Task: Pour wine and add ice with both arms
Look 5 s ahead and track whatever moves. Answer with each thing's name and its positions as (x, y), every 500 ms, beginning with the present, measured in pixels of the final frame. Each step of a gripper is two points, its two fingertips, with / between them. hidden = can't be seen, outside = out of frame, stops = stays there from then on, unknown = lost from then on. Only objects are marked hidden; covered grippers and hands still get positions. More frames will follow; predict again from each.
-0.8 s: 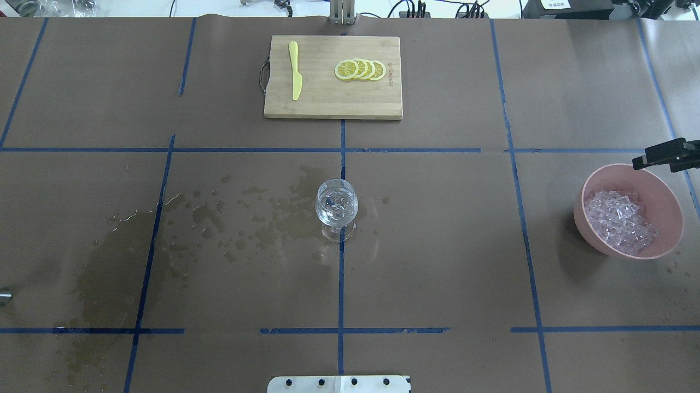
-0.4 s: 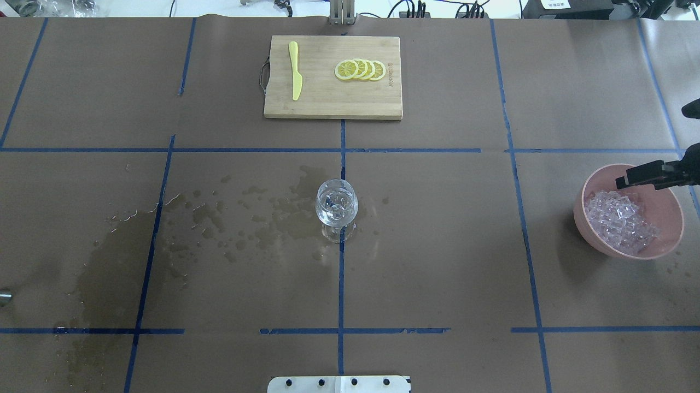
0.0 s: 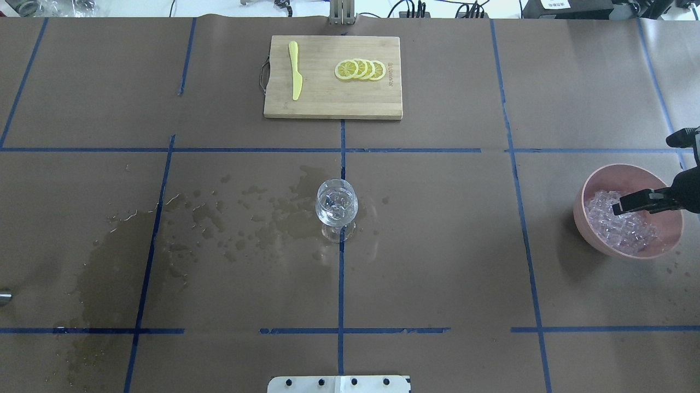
clear ice cube: (620, 217) (620, 217) (613, 209) (605, 199) (578, 178) (481, 174) (376, 192) (342, 195) (328, 197) (336, 203) (336, 203)
robot's right gripper: (612, 215)/(645, 214) (615, 220)/(642, 219) (613, 218)/(631, 217) (609, 210)/(618, 210) (572, 178)/(581, 178) (475, 171)/(485, 174) (369, 191)/(381, 196) (333, 197)/(346, 202) (327, 195)/(339, 199) (333, 180)/(373, 196) (441, 157)/(486, 168)

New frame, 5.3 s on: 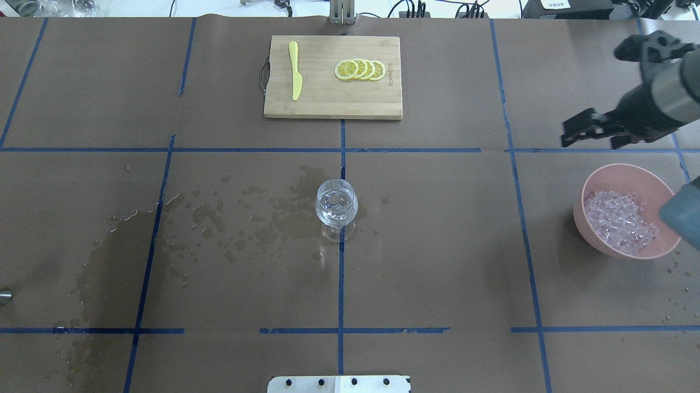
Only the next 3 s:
robot's right gripper: (558, 148)/(603, 150) outside outside outside outside outside outside

